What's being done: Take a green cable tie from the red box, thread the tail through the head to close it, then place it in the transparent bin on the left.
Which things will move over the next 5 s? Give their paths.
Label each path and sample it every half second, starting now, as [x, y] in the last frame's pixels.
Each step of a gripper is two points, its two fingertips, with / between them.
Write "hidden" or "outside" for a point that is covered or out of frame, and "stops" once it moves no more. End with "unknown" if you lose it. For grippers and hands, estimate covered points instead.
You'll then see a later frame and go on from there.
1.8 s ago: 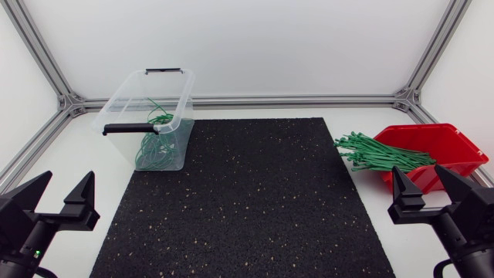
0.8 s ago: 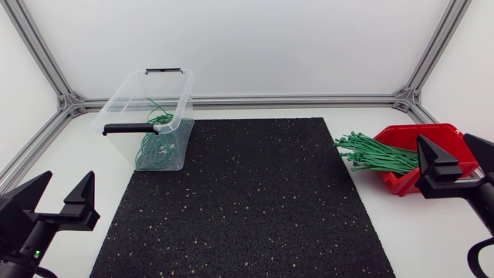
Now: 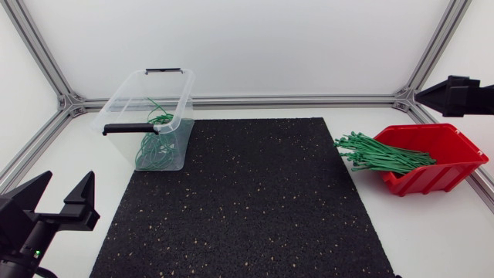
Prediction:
robot's right gripper: [411, 98]/[451, 99] [400, 140]/[423, 121] [385, 180]/[392, 155] [376, 183]/[377, 169] [374, 181]/[374, 174] [376, 178]/[376, 174] [375, 158]/[375, 158] [367, 183]/[365, 158] [371, 191]/[368, 162] [384, 194]/[381, 171] [378, 194]/[375, 175]

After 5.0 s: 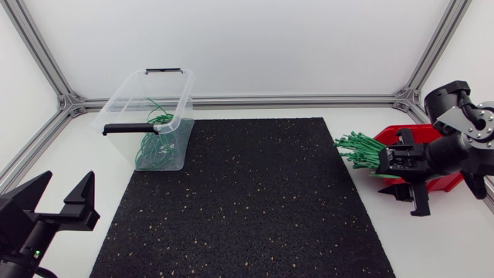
green cable tie: [401, 168] [401, 169] [401, 169] [403, 164] [415, 134] [423, 97] [374, 92] [293, 110] [232, 143] [221, 173] [234, 189]
robot's right gripper: [378, 194]/[375, 175] [370, 190]/[368, 180] [371, 187]/[370, 186] [368, 172]/[368, 172] [416, 72]/[416, 72] [449, 18]/[449, 18] [399, 7]/[399, 7] [281, 26]/[281, 26] [227, 65]/[227, 65] [216, 96]/[216, 96] [246, 119]/[248, 120]

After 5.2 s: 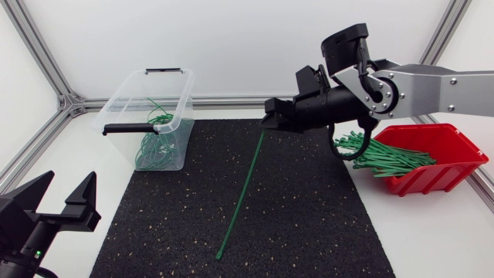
green cable tie: [243, 193] [249, 208] [249, 208] [249, 208] [249, 208] hidden hidden hidden hidden [266, 217] [258, 204]
robot's right gripper: [257, 125]/[263, 126] [264, 124]/[279, 121] [250, 177]/[261, 149] [250, 228]/[245, 192] [237, 258]/[226, 232] [222, 262]/[214, 244] [222, 259]/[216, 247] [222, 261]/[216, 249] [222, 261]/[218, 254] [217, 253]/[215, 250] [203, 213]/[202, 209]

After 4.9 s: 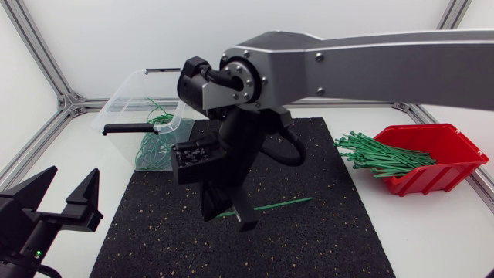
green cable tie: [259, 208] [254, 185] [249, 159] [244, 155] [245, 164] [242, 169] [263, 163] [245, 159] [234, 166] [223, 173] [215, 179]
robot's left gripper: [58, 167]/[103, 170] [84, 161]/[120, 171] [110, 142]/[130, 145] [147, 140]/[163, 170] [176, 127]/[180, 165] [189, 126]/[191, 163] [193, 132]/[195, 169] [200, 140]/[199, 177] [206, 139]/[202, 174] [204, 151]/[200, 168] [198, 154]/[195, 163]
robot's right gripper: [204, 222]/[203, 219] [203, 169]/[202, 166] [200, 131]/[200, 129] [200, 126]/[200, 124] [197, 132]/[196, 130] [196, 143]/[195, 141] [211, 151]/[210, 150] [201, 130]/[199, 128] [189, 150]/[187, 148] [183, 152]/[181, 150] [183, 154]/[182, 152]

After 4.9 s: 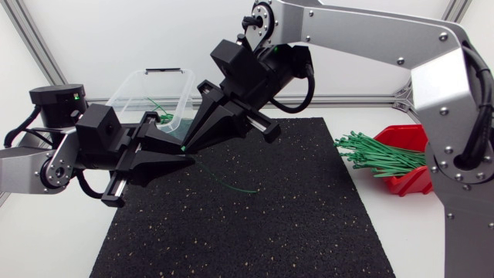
green cable tie: [215, 178] [215, 179] [215, 180] [216, 181] [212, 180] [208, 178] [208, 175] [210, 173] [216, 164] [219, 154] [219, 148]
robot's left gripper: [198, 153]/[195, 164] [197, 160]/[196, 163] [199, 158]/[196, 168] [199, 163]/[198, 165] [196, 160]/[195, 161] [191, 147]/[191, 148] [192, 140]/[192, 140] [194, 139]/[194, 139] [201, 123]/[201, 123] [202, 114]/[202, 114] [203, 106]/[203, 106]
robot's right gripper: [183, 154]/[181, 152] [184, 155]/[183, 152] [185, 156]/[183, 153] [186, 156]/[184, 154] [193, 155]/[185, 146] [206, 153]/[196, 139] [219, 151]/[216, 136] [237, 122]/[241, 102] [217, 141]/[225, 123] [202, 140]/[212, 125] [200, 133]/[206, 126]

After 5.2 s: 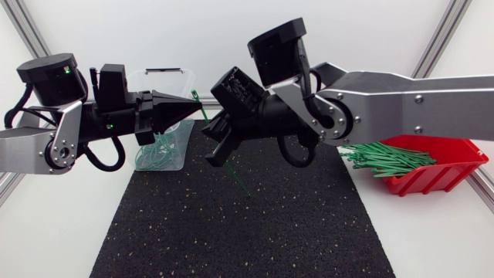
green cable tie: [219, 146] [217, 148] [213, 148] [209, 147] [207, 151] [206, 158] [205, 164] [208, 160] [208, 153] [207, 153] [203, 151]
robot's left gripper: [203, 106]/[203, 106] [204, 105]/[204, 105] [205, 105]/[205, 105] [201, 103]/[201, 103] [181, 101]/[181, 101] [184, 118]/[184, 118] [202, 113]/[202, 113] [206, 111]/[206, 111] [208, 104]/[208, 104] [209, 102]/[209, 102] [206, 92]/[206, 92]
robot's right gripper: [199, 132]/[203, 127] [200, 132]/[202, 129] [197, 133]/[199, 130] [196, 137]/[204, 128] [215, 141]/[227, 119] [245, 159]/[256, 128] [259, 174]/[267, 135] [259, 185]/[262, 143] [255, 182]/[248, 145] [235, 184]/[220, 155] [219, 198]/[200, 173]

